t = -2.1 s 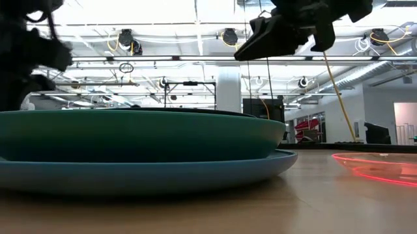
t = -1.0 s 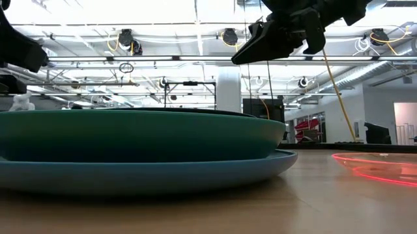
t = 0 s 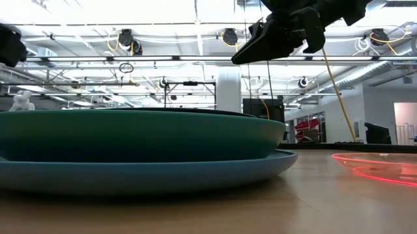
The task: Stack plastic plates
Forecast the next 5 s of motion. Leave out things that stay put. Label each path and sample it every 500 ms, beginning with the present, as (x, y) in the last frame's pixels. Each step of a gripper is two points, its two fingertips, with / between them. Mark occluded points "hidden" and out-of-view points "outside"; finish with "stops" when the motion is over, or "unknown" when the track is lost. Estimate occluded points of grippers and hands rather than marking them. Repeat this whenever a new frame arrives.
translucent teal plastic plate: hidden hidden hidden hidden hidden hidden hidden hidden (18, 57) (104, 44) (150, 59)
robot's left gripper: outside outside outside outside outside outside outside outside (13, 59)/(12, 59) (102, 38)/(102, 37) (137, 50)/(137, 50)
robot's right gripper: (234, 61)/(233, 61) (234, 61)/(233, 61) (234, 61)/(233, 61) (234, 61)/(233, 61) (234, 61)/(233, 61) (234, 61)/(233, 61) (234, 61)/(233, 61) (234, 61)/(233, 61) (236, 63)/(234, 63) (237, 66)/(236, 66) (239, 69)/(237, 69)

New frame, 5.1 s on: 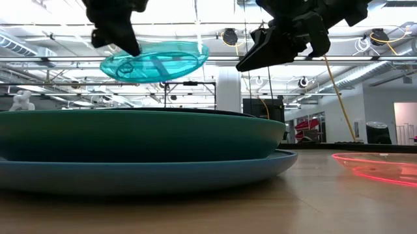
translucent teal plastic plate: (154, 62) (165, 75) (166, 82) (165, 87) (164, 96) (163, 96) (157, 100) hidden hidden hidden hidden
robot's left gripper: (139, 54)/(139, 54) (151, 65)/(151, 65) (151, 76)/(151, 76) (152, 76)/(152, 76) (152, 84)/(152, 84) (151, 84)/(151, 83) (149, 84)/(149, 82) (157, 85)/(157, 76) (160, 63)/(158, 62) (135, 59)/(132, 61) (115, 32)/(112, 28)
robot's right gripper: (239, 69)/(237, 69) (242, 73)/(240, 73) (243, 74)/(241, 74) (243, 74)/(241, 74) (242, 74)/(241, 74) (243, 74)/(241, 74) (243, 74)/(241, 74) (243, 74)/(241, 74) (238, 68)/(238, 69) (226, 20)/(227, 25) outside

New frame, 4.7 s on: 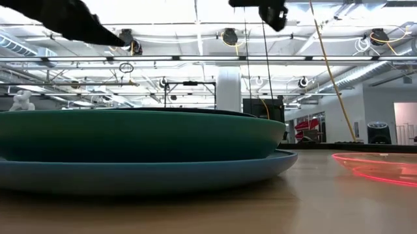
translucent orange plastic plate: (409, 169) (409, 169) (409, 169) (409, 169) (409, 169) (409, 169) (409, 169) (403, 167) (402, 162) (394, 115) (319, 89)
robot's left gripper: (126, 44)/(124, 43) (110, 20)/(107, 14) (107, 24)/(104, 17) (106, 29)/(103, 22) (106, 31)/(102, 24) (105, 36)/(101, 28) (104, 37)/(101, 29) (104, 37)/(101, 30) (104, 37)/(101, 30) (104, 38)/(101, 30) (103, 40)/(100, 33)
robot's right gripper: outside/(229, 3) outside outside outside outside outside outside outside outside outside (382, 49)/(382, 49)

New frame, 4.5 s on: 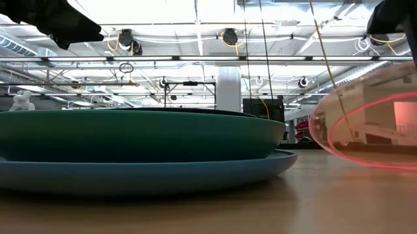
translucent orange plastic plate: (394, 115) (319, 89) (244, 63) (169, 38) (166, 67) (158, 84) hidden hidden hidden hidden hidden
robot's left gripper: (104, 38)/(101, 30) (103, 40)/(100, 33) (103, 40)/(100, 33) (103, 40)/(100, 33) (103, 41)/(100, 33) (102, 42)/(99, 35) (102, 42)/(99, 35) (102, 43)/(99, 36) (100, 45)/(96, 37) (98, 45)/(93, 39) (98, 46)/(93, 40)
robot's right gripper: outside (382, 49)/(382, 49) outside outside (185, 51)/(185, 51) (186, 56)/(185, 57) (195, 65)/(196, 71) (199, 71)/(198, 74) (215, 67)/(210, 67) (256, 58)/(252, 61) (294, 54)/(289, 57)

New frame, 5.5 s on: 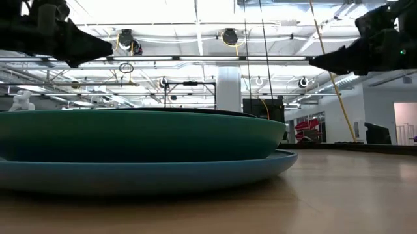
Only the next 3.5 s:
robot's left gripper: (113, 51)/(111, 46) (118, 67)/(114, 62) (117, 76)/(115, 71) stops
robot's right gripper: (314, 59)/(310, 61) (324, 61)/(317, 63) (322, 71)/(316, 75) stops

